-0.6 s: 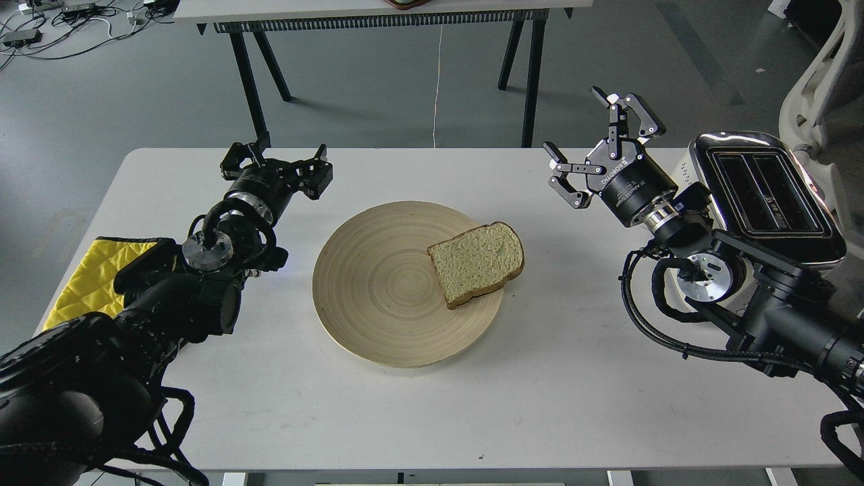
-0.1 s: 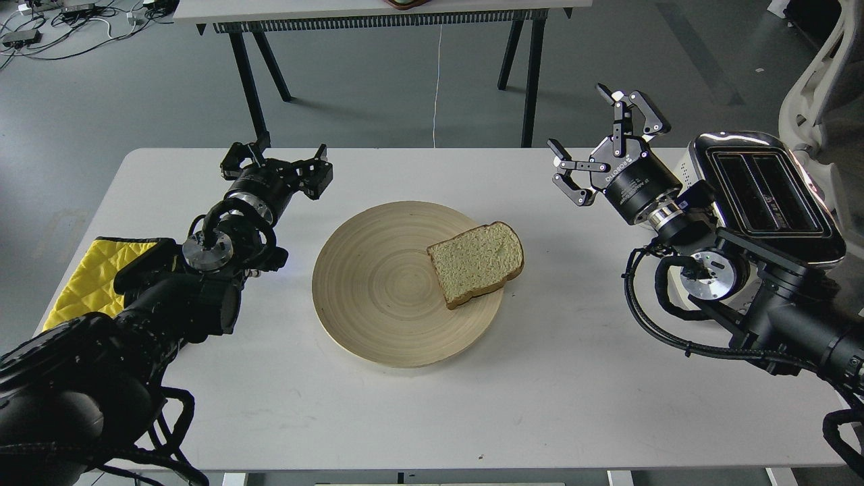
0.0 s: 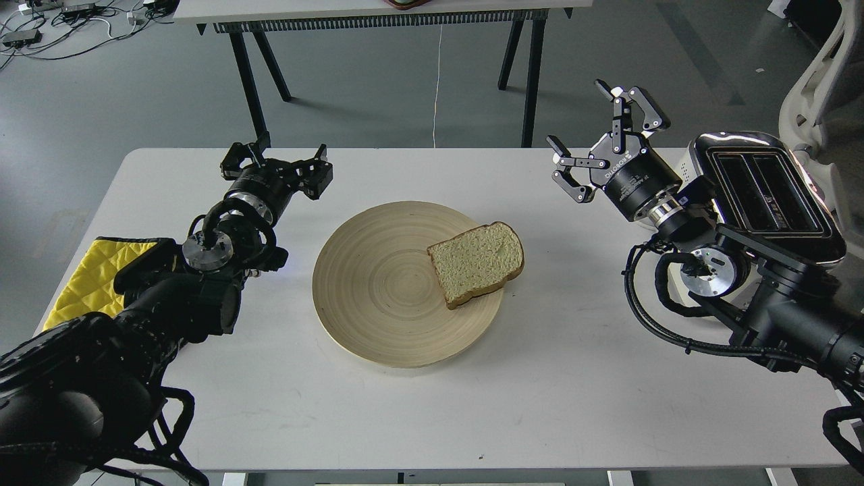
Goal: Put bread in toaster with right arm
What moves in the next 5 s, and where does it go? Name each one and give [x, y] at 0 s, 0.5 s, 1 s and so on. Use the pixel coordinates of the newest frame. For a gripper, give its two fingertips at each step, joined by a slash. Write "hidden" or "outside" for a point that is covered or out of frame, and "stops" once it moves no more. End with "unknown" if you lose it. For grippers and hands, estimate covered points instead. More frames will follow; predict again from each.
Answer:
slice of bread: [475, 263] [475, 263] [475, 263] [475, 263] [475, 263] [475, 263] [475, 263] [475, 263] [471, 263] [467, 257] [501, 196]
robot's right gripper: [598, 85]/[554, 136] [592, 71]/[570, 125] [538, 153]/[556, 189] [520, 205]/[538, 238] [512, 219]/[528, 248] [508, 227]/[523, 252] [504, 230]/[517, 252] [505, 236]/[513, 250] [505, 239]/[510, 248] [497, 238]/[500, 244] [503, 164]/[505, 169]

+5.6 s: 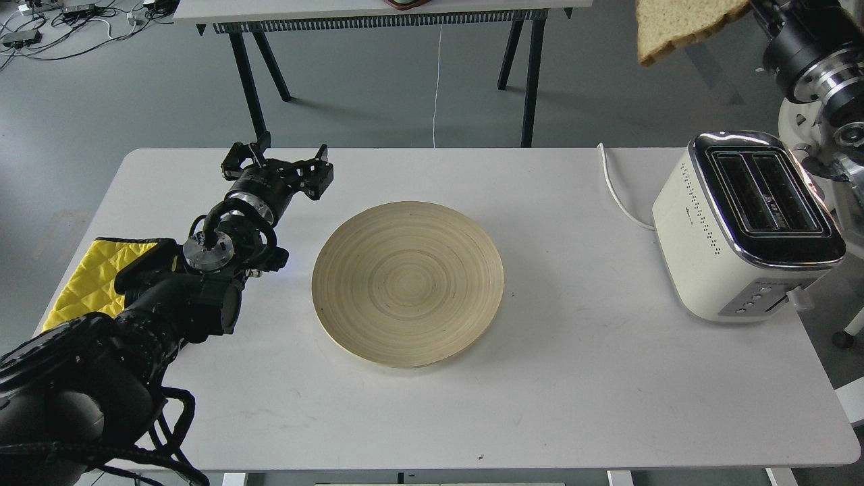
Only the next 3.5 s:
slice of bread: [693, 4] [813, 79] [792, 150] [770, 170] [752, 186] [741, 188] stops
robot's right gripper: outside outside [823, 119]/[830, 122] [793, 130]/[810, 137] [778, 133]/[824, 152] [711, 2]/[728, 52] [563, 78]/[538, 134] [581, 113]/[543, 163]

